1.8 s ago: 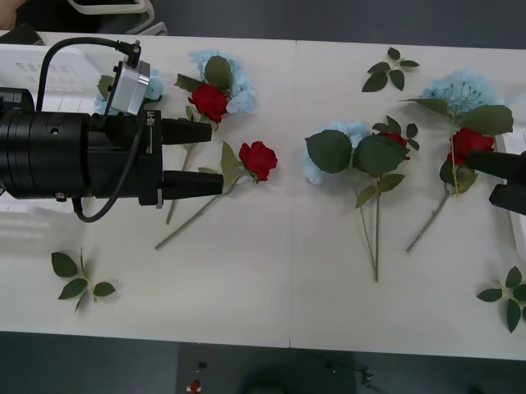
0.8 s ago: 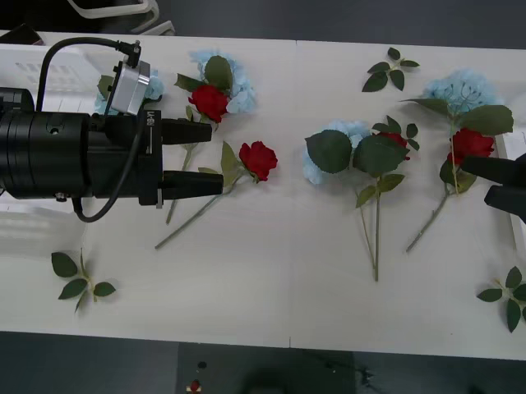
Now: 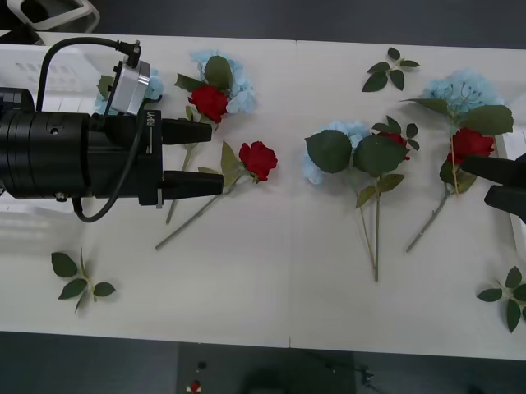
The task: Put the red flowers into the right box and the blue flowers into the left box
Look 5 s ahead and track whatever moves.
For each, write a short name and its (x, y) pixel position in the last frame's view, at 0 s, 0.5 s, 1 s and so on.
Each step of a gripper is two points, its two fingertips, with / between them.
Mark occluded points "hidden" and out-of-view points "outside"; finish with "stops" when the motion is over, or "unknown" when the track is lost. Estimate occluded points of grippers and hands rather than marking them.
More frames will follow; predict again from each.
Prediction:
robot's left gripper: (219, 181)/(210, 135) (220, 191)/(210, 149) (207, 150)/(193, 117) (144, 108)/(117, 96) (127, 146)/(94, 141) (147, 146)/(113, 143) (164, 134)/(128, 129) (170, 146)/(138, 142) (155, 146)/(155, 146) (132, 96)/(131, 96) outside
robot's right gripper: (489, 190)/(466, 162) (489, 190)/(466, 162) (471, 184)/(460, 165) (472, 141)/(491, 125) (462, 121)/(482, 146) (448, 131)/(478, 161) (452, 147)/(487, 174) (484, 164)/(523, 192) (466, 179)/(504, 203) (451, 171)/(487, 195) (444, 178)/(483, 198)

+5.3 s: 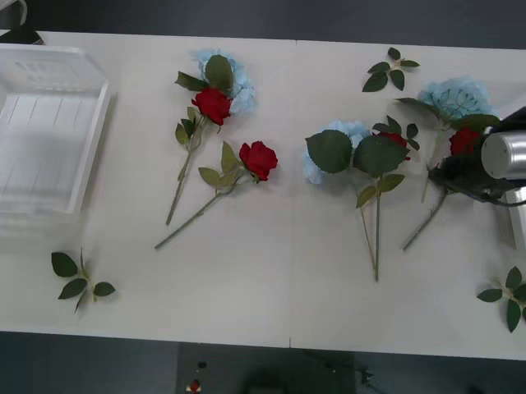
red rose: (453, 176) (448, 173) (448, 169) (467, 152) hidden hidden hidden hidden hidden hidden hidden
red rose: (197, 139) (197, 139) (197, 139) (197, 139) (197, 139) (197, 139) (203, 144) (201, 129) (188, 94) (190, 91) (224, 74)
robot's left gripper: outside outside (110, 115)/(75, 102) (185, 128)/(154, 118) (181, 125)/(150, 113) (199, 158)/(176, 147) (200, 161)/(199, 160) (196, 145)/(196, 145) (172, 114)/(172, 114) (184, 124)/(184, 124) (217, 111)/(217, 111)
robot's right gripper: (434, 175)/(472, 194) (439, 172)/(450, 177) (441, 173)/(441, 174) (485, 141)/(486, 141) outside outside outside (494, 130)/outside (427, 130)/(458, 159) (416, 114)/(449, 138) (415, 117)/(450, 137)

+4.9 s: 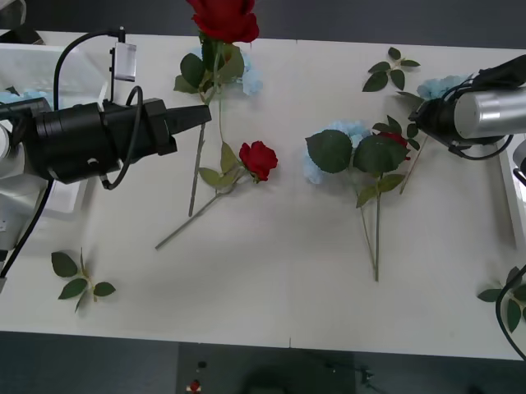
red rose: (212, 76) (273, 66) (301, 64) (299, 51) (298, 45) (326, 37) (350, 37) (354, 46) (354, 46) (355, 45) (370, 36)
robot's left gripper: (207, 111)/(207, 111) (275, 103)/(275, 103) (306, 96)/(306, 96) (306, 81)/(306, 81) (305, 75)/(305, 75) (340, 63)/(339, 63) (352, 66)/(352, 66) (358, 79)/(358, 79) (358, 80)/(358, 80) (359, 79)/(356, 79) (302, 64)/(286, 72)
robot's right gripper: (414, 117)/(448, 139) (411, 122)/(446, 141) (401, 89)/(428, 118) (418, 127)/(443, 129) (415, 171)/(419, 138) (390, 199)/(387, 152) (339, 197)/(343, 155) (323, 180)/(332, 145) (321, 171)/(326, 156) (324, 162)/(324, 162) (331, 159)/(331, 159)

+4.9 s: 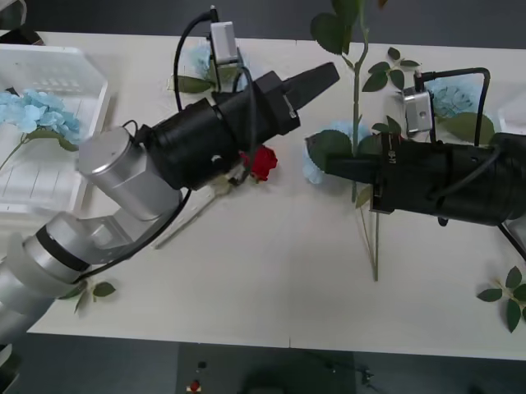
red rose: (356, 39) (426, 21) (523, 8) hidden hidden (523, 140) hidden hidden (523, 140) hidden hidden
blue hydrangea flower: (220, 89) (220, 89) (220, 89) (220, 89) (220, 89) (220, 89) (220, 89) (223, 89) (231, 95) (213, 114) (195, 142)
robot's left gripper: (330, 67)/(310, 74) (180, 84)/(168, 85) (189, 67)/(168, 67) (231, 87)/(204, 86) (249, 121)/(221, 116) (243, 140)/(210, 132) (229, 136)/(212, 132) (220, 135)/(214, 133) (216, 134)/(216, 134) (182, 159)/(182, 159) (150, 196)/(147, 195)
robot's right gripper: (326, 160)/(326, 160) (403, 132)/(403, 132) outside outside outside outside (438, 137)/(472, 158) (406, 113)/(441, 137) (402, 118)/(439, 136) (400, 125)/(438, 141) (412, 133)/(429, 140)

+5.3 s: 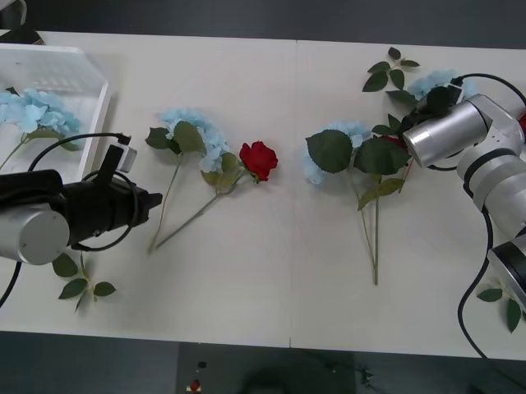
blue hydrangea flower: (185, 158) (185, 158) (185, 158) (179, 148) (138, 111) (22, 54) (7, 111) stops
blue hydrangea flower: (435, 113) (431, 113) (431, 70) (431, 47) (427, 53) (397, 57) (344, 62) (284, 74) (281, 57) stops
robot's left gripper: (160, 196)/(138, 187) (175, 156)/(149, 147) (187, 168)/(163, 158) (179, 170)/(177, 169) (144, 118)/(144, 118) outside outside (157, 144)/(138, 131) (196, 192)/(194, 162) (277, 211)/(283, 192) (309, 162)/(305, 148)
robot's right gripper: (421, 136)/(421, 137) (412, 135)/(412, 135) (424, 92)/(425, 92) (421, 78)/(421, 78) (429, 85)/(429, 85) (406, 103)/(406, 102) (352, 103)/(352, 103) (293, 126)/(293, 126) (291, 109)/(291, 108) stops

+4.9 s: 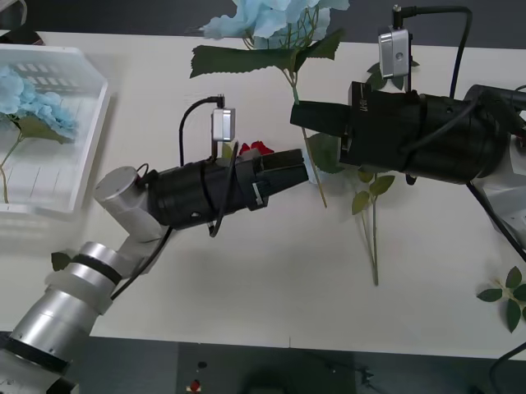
blue hydrangea flower: (281, 57) (281, 57) (276, 55) (249, 53) (177, 36) (105, 20) (49, 16) (55, 63) (59, 92) stops
robot's left gripper: (306, 169)/(303, 155) (312, 152)/(308, 141) (324, 162)/(324, 162) (323, 155)/(323, 155) (253, 128)/(253, 127) (138, 77)/(137, 77) (25, 72)/(25, 72) outside (9, 118)/outside (165, 112)/(136, 91) (230, 182)/(207, 151)
robot's right gripper: (291, 108)/(291, 108) (291, 108)/(291, 108) (292, 104)/(292, 104) (288, 113)/(295, 96) (294, 109)/(305, 96) (374, 140)/(400, 150) (428, 161)/(469, 176) (412, 172)/(453, 181) (386, 175)/(426, 185) (368, 178)/(408, 186) (353, 173)/(392, 183)

